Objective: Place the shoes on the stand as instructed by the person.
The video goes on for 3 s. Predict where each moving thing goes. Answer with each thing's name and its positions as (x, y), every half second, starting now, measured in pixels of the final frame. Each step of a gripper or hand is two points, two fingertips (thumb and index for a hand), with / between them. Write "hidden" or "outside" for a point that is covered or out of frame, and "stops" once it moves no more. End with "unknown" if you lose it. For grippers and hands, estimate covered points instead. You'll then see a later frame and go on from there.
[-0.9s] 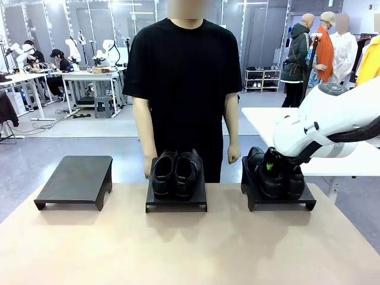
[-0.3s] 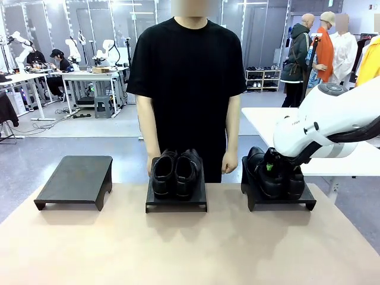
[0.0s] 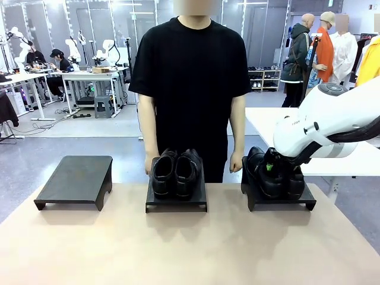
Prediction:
human hand on the left: (155, 171)/(150, 175) (164, 168)/(160, 172) (169, 166)/(164, 171) (165, 167)/(161, 171) (156, 167)/(151, 171) (145, 173)/(141, 176) (129, 174)/(126, 178)
human hand on the right: (230, 171)/(234, 172) (229, 169)/(233, 171) (233, 170)/(237, 171) (232, 171)/(237, 173) (221, 171)/(226, 173) (205, 173)/(209, 175) (198, 169)/(201, 172)
robot's right gripper: (291, 169)/(269, 168) (291, 168)/(269, 168) (315, 162)/(290, 154) (366, 196)/(353, 172) outside outside outside

